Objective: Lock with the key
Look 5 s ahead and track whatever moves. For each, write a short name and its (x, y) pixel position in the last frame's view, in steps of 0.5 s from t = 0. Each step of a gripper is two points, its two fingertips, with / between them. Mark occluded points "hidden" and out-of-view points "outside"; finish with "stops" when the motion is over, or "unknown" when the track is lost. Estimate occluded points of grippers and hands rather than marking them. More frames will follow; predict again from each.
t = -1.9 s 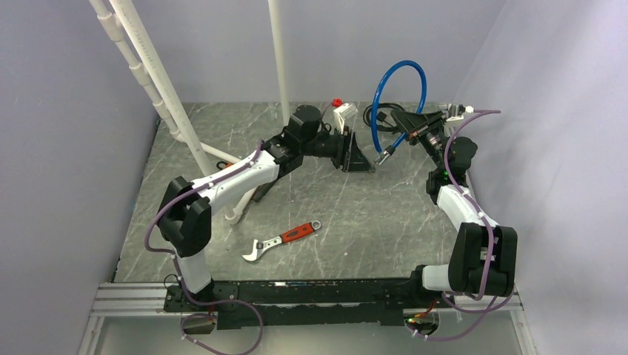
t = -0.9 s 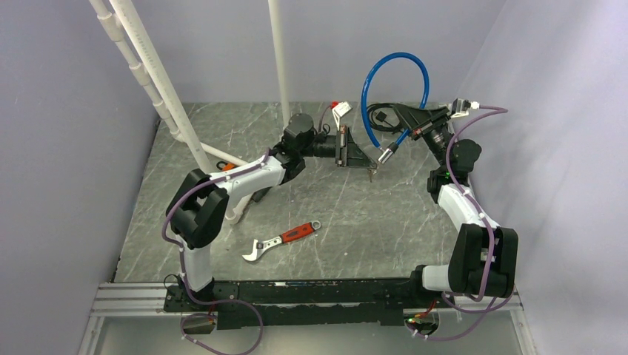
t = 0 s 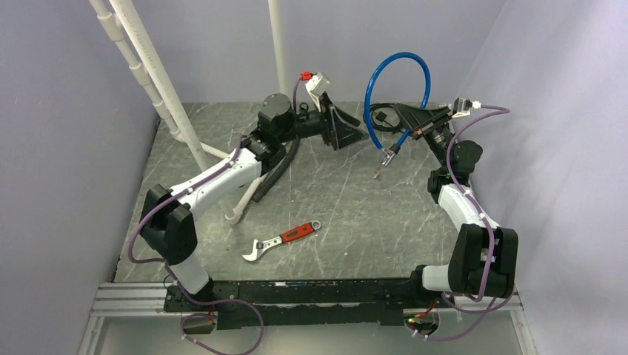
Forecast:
blue cable lock: (396, 106) (398, 114) (395, 131) (390, 146) (389, 142) (388, 135) (387, 128) (384, 128) (382, 130) stops
small silver keys: (379, 173) (379, 177) (375, 189) (371, 199) (371, 198) (367, 194) stops
robot's left gripper: (360, 123)/(368, 135) (379, 145)/(380, 146) (379, 159)/(379, 159) (374, 179)/(374, 179) (375, 174)/(375, 174) (374, 166)/(374, 166) (370, 160)/(371, 161) (369, 161)/(371, 163) (368, 151)/(373, 160) (371, 158)/(377, 165) (379, 162)/(384, 171)
robot's right gripper: (397, 103)/(397, 104) (394, 109)/(393, 110) (391, 125)/(390, 126) (383, 149)/(382, 151) (384, 136)/(384, 138) (384, 130)/(384, 131) (383, 128)/(383, 129) (382, 129)/(382, 129) (380, 129)/(380, 130) (379, 125)/(379, 126) (374, 129)/(375, 131)

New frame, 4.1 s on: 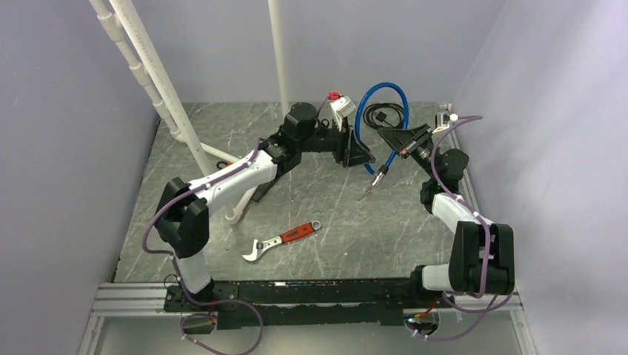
blue cable lock: (382, 130) (380, 131) (378, 132) (376, 132) (376, 126) (376, 118) (385, 111) (390, 105) stops
small silver keys: (365, 193) (367, 193) (368, 192) (370, 191) (368, 186) (366, 180) (367, 168) (368, 168) (371, 168) (374, 167) (376, 170)
robot's left gripper: (369, 151)/(375, 159) (375, 158)/(381, 166) (375, 163)/(382, 173) (359, 157)/(370, 168) (357, 156)/(367, 167) (363, 159)/(371, 168) (360, 151)/(368, 164) (361, 152)/(367, 162) (367, 163)/(373, 169) (373, 163)/(373, 163) (378, 165)/(378, 165)
robot's right gripper: (380, 128)/(380, 129) (377, 126)/(377, 127) (375, 128)/(375, 130) (376, 128)/(376, 129) (372, 124)/(372, 126) (372, 121)/(373, 122) (383, 107)/(383, 108) (389, 101)/(388, 102) (389, 98)/(389, 99) stops

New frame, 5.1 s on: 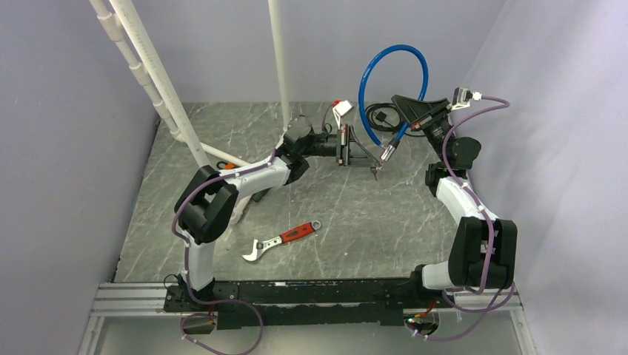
blue cable lock: (392, 100) (391, 104) (389, 108) (392, 120) (376, 150) (374, 165) (376, 175) (369, 173) (358, 165) (354, 164) (352, 167)
small silver keys: (377, 171) (376, 172) (376, 174) (381, 183) (361, 208) (354, 217) (350, 220) (358, 223) (371, 224) (384, 222) (394, 219)
robot's left gripper: (379, 165)/(379, 165) (359, 147)/(364, 154) (366, 133)/(375, 144) (379, 153)/(379, 153) (362, 178)/(362, 178) (354, 197)/(354, 197) (353, 205)/(353, 205) (339, 186)/(345, 195) (340, 122)/(347, 147) (359, 149)/(361, 166) (347, 152)/(347, 154)
robot's right gripper: (395, 95)/(394, 95) (396, 97)/(395, 97) (391, 102)/(391, 103) (387, 112)/(386, 113) (372, 151)/(372, 153) (362, 172)/(366, 181) (365, 181)/(371, 193) (368, 176)/(369, 177) (370, 175)/(372, 174) (372, 182)/(373, 180) (372, 182)/(383, 175)

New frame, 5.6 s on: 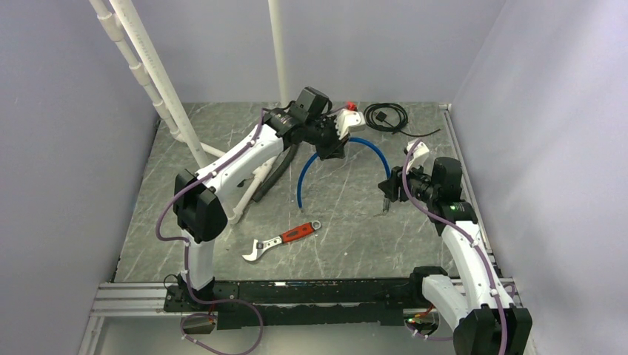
blue cable lock: (346, 167) (344, 168) (349, 166) (353, 165) (357, 160) (360, 152) (361, 150) (365, 139) (381, 112) (389, 118) (392, 118)
small silver keys: (381, 214) (380, 212) (384, 204) (389, 196) (389, 190) (388, 189) (387, 190) (383, 186) (373, 170) (370, 174) (371, 175)
robot's left gripper: (344, 154)/(345, 156) (345, 155)/(346, 157) (346, 158)/(346, 160) (338, 156)/(343, 166) (308, 171)/(317, 189) (313, 169)/(322, 183) (316, 178)/(321, 186) (328, 168)/(328, 168) (348, 127)/(348, 127) (362, 135)/(362, 135) (366, 134)/(366, 134)
robot's right gripper: (380, 184)/(390, 179) (386, 181)/(387, 181) (384, 169)/(391, 166) (390, 162)/(392, 161) (394, 152)/(396, 152) (392, 153)/(394, 152) (392, 152)/(394, 151) (394, 148)/(396, 148) (393, 131)/(394, 132) (392, 136)/(393, 137) (392, 137)/(393, 139)

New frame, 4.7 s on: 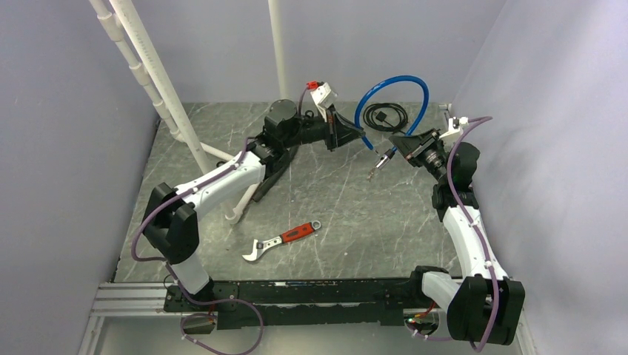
blue cable lock: (391, 117) (392, 120) (393, 123) (394, 124) (391, 132) (389, 135) (386, 132) (386, 133) (385, 124) (387, 114) (393, 103)
small silver keys: (371, 175) (372, 176) (370, 176) (369, 178) (367, 182) (365, 182) (362, 181) (361, 186) (357, 179) (355, 170) (356, 160)
robot's left gripper: (364, 132)/(364, 132) (367, 135)/(367, 135) (368, 136)/(368, 136) (368, 138)/(368, 138) (370, 148)/(370, 148) (366, 154)/(366, 154) (371, 158)/(371, 158) (365, 154)/(365, 154) (362, 150)/(363, 152) (353, 124)/(358, 137) (342, 135)/(348, 150)
robot's right gripper: (392, 137)/(393, 138) (392, 139)/(393, 140) (392, 141)/(393, 143) (391, 142)/(391, 143) (383, 147)/(384, 149) (382, 149)/(382, 150) (380, 146)/(380, 148) (379, 150)/(379, 152) (377, 145)/(377, 147) (373, 127)/(373, 129) (375, 120)/(375, 121)

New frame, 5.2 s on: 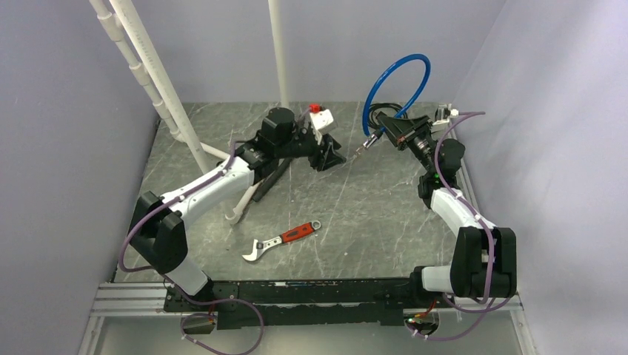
blue cable lock: (394, 99) (393, 99) (391, 99) (392, 98) (391, 100) (386, 102) (385, 100) (386, 99) (386, 99) (381, 101) (378, 107)
robot's left gripper: (341, 147)/(346, 160) (352, 144)/(358, 157) (352, 146)/(358, 157) (355, 150)/(358, 156) (357, 151)/(357, 151) (355, 159)/(355, 159) (342, 158)/(340, 182) (329, 120)/(338, 136) (346, 115)/(353, 127) (355, 116)/(357, 121) (354, 132)/(354, 132)
robot's right gripper: (380, 117)/(379, 118) (379, 118)/(379, 120) (379, 119)/(378, 120) (378, 118)/(378, 120) (377, 118)/(377, 120) (373, 123)/(373, 125) (373, 122)/(372, 123) (373, 119)/(373, 121) (372, 120)/(372, 121) (368, 121)/(368, 123) (366, 125)/(366, 126)

